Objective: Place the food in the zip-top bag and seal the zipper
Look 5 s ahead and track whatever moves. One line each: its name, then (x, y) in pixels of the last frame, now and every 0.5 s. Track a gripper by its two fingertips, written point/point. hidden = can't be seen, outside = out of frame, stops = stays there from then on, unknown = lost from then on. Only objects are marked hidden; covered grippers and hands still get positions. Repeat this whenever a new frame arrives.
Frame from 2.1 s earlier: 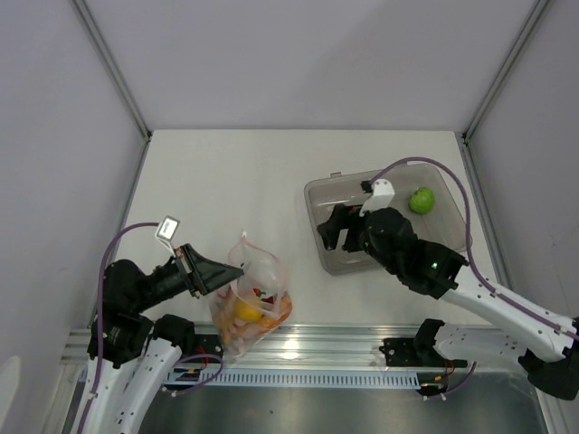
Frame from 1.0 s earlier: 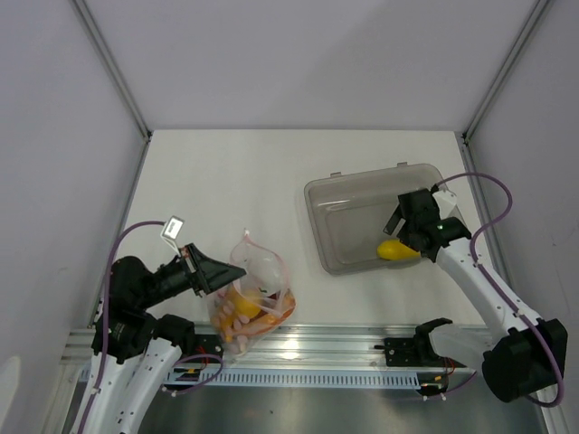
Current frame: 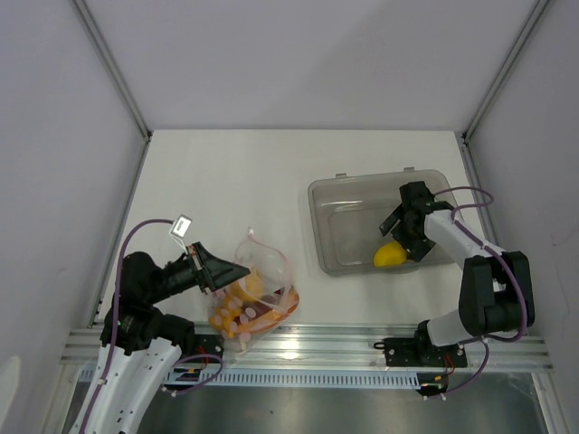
clear zip-top bag: (253, 297) (253, 297) (253, 297) (253, 297) (253, 297) (252, 297) (251, 298) (250, 298) (250, 298) (252, 296) (267, 285)
yellow mango: (392, 253) (386, 252) (377, 235) (330, 246) (305, 253) (280, 261) (265, 268) (262, 282) (258, 298) (259, 297) (265, 296)
robot's right gripper: (386, 236)/(408, 256) (382, 243)/(399, 255) (370, 217)/(390, 225) (317, 235)/(336, 231) (278, 251)/(298, 243) (265, 254)/(285, 245) (250, 262)/(271, 252) (250, 268)/(276, 255) (265, 260)/(287, 251) (272, 266)/(276, 265) (281, 249)/(281, 249)

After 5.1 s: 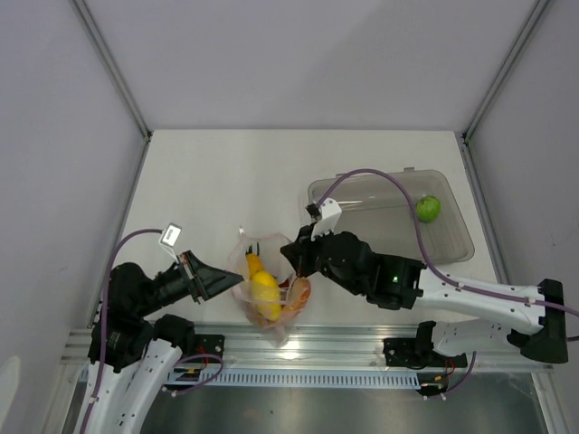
clear zip-top bag: (269, 284) (271, 279) (272, 278) (274, 276) (276, 275) (280, 272) (282, 270) (283, 269) (282, 271) stops
round green fruit: (427, 208) (427, 208) (427, 208) (427, 208) hidden (427, 208) (425, 207) (420, 203) (381, 202) (315, 256) (280, 271)
robot's left gripper: (241, 275)/(241, 275) (238, 274)/(238, 274) (238, 274)/(238, 274) (239, 273)/(239, 273) (243, 272)/(243, 272) (250, 269)/(250, 269) (252, 265)/(252, 265) (253, 262)/(253, 262) (250, 268)/(250, 268) stops
robot's right gripper: (282, 248)/(282, 248) (282, 249)/(283, 248) (289, 242)/(318, 232) (354, 190)/(388, 194) (410, 185)/(438, 205) (421, 191)/(445, 212) (419, 197)/(440, 217) (417, 201)/(427, 211) (378, 181)/(394, 188) (308, 272)/(314, 256) (269, 290)/(277, 271)

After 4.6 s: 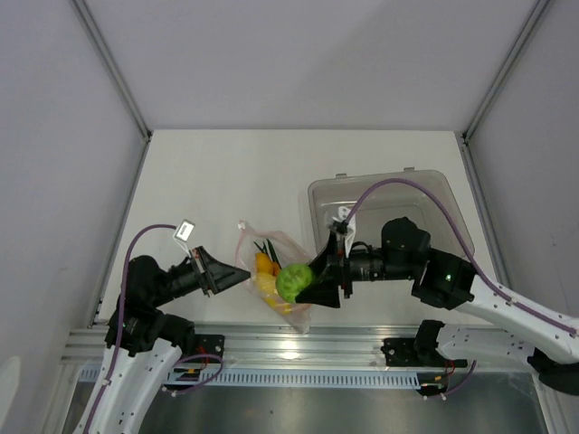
clear zip-top bag: (280, 274) (279, 274) (279, 274) (278, 274) (276, 274) (271, 274) (257, 277) (254, 276) (251, 282) (256, 287) (250, 296)
yellow mango: (273, 293) (273, 293) (272, 293) (271, 293) (269, 293) (265, 295) (256, 300) (245, 296) (243, 297) (243, 300) (233, 310)
round green fruit: (296, 283) (276, 267) (271, 259) (276, 260) (272, 260) (265, 262) (248, 268) (247, 264) (244, 266) (246, 274) (242, 281)
robot's left gripper: (250, 272)/(250, 272) (249, 272)/(249, 272) (249, 273)/(249, 273) (248, 272)/(248, 272) (246, 273)/(246, 273) (242, 272)/(242, 272) (237, 268)/(239, 269) (233, 275)/(240, 278) (232, 273)/(236, 273) (231, 271)/(231, 271) (231, 270)/(231, 270)
robot's right gripper: (296, 294)/(300, 275) (266, 281)/(276, 263) (259, 268)/(283, 244) (272, 259)/(299, 234) (281, 249)/(293, 239) (279, 250)/(279, 250) (253, 257)/(253, 257) (258, 247)/(258, 247) (246, 261)/(247, 261) (246, 267)/(265, 261) (285, 224)/(307, 215)

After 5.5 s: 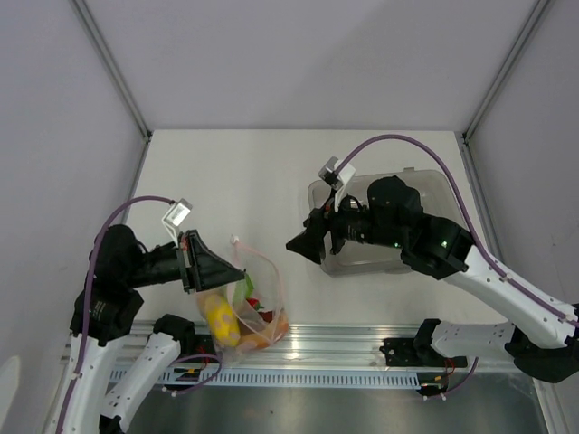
clear zip-top bag: (243, 305) (267, 309) (270, 313) (269, 312) (269, 312) (266, 315) (257, 317) (244, 316) stops
yellow mango: (222, 320) (262, 313) (267, 316) (266, 315) (266, 314) (264, 316) (257, 317) (251, 317) stops
round green fruit: (237, 288) (280, 287) (286, 290) (285, 289) (286, 290) (284, 292) (278, 295) (273, 302) (270, 307) stops
robot's left gripper: (244, 273)/(244, 273) (248, 290)/(248, 290) (248, 294)/(248, 294) (248, 290)/(248, 290) (250, 286)/(250, 286) (249, 286)/(250, 286) (235, 273)/(246, 280) (224, 259)/(238, 271) (216, 253)/(236, 268) (221, 255)/(238, 267) (226, 269)/(231, 273)
robot's right gripper: (287, 244)/(303, 224) (294, 268)/(306, 242) (286, 271)/(284, 244) (279, 264)/(270, 243) (274, 280)/(264, 268) (263, 282)/(263, 282) (257, 276)/(257, 276) (252, 271)/(252, 271) (243, 275)/(243, 275) (243, 279)/(243, 279) (250, 278)/(250, 278)

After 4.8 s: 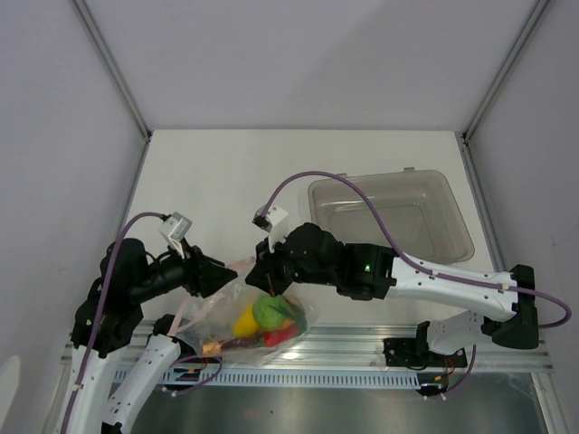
robot's left gripper: (225, 264)/(236, 272) (228, 272)/(234, 276) (232, 276)/(243, 291) (242, 285)/(243, 286) (244, 288)/(244, 288) (244, 294)/(244, 294) (244, 298)/(244, 298) (245, 299)/(245, 299) (240, 285)/(245, 294) (233, 268)/(240, 278) (236, 263)/(240, 271)
robot's right gripper: (246, 279)/(246, 279) (253, 278)/(253, 278) (257, 278)/(257, 278) (258, 276)/(262, 271) (274, 267)/(296, 244) (273, 287)/(275, 270) (264, 287)/(265, 276) (258, 284)/(258, 281) (255, 280)/(255, 280) (245, 288)/(245, 288) (241, 293)/(241, 293)

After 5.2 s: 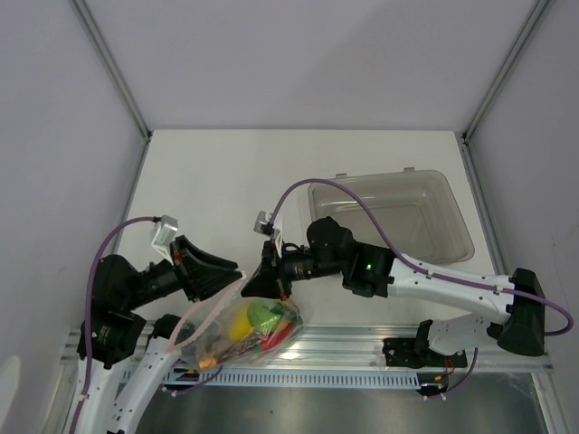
clear zip-top bag: (236, 325) (236, 325) (236, 324) (239, 319) (244, 312) stops
yellow mango: (242, 323) (242, 323) (242, 322) (245, 318) (250, 313) stops
round green fruit: (264, 314) (264, 313) (265, 312) (268, 306) (275, 300) (280, 300) (281, 301) (279, 299) (276, 297) stops
robot's left gripper: (237, 264)/(241, 271) (244, 269)/(245, 274) (245, 272)/(245, 272) (251, 266)/(251, 266) (255, 259)/(255, 259) (258, 252)/(259, 253) (251, 254)/(256, 265) (252, 263)/(254, 266) (253, 266)/(253, 266) stops
robot's right gripper: (241, 293)/(241, 293) (241, 293)/(241, 293) (243, 288)/(243, 288) (246, 279)/(246, 279) (262, 258)/(262, 258) (258, 264)/(258, 264) (260, 263)/(260, 263) (261, 262)/(261, 262) (265, 257)/(267, 251) (264, 263)/(265, 260) (262, 262)/(262, 261)

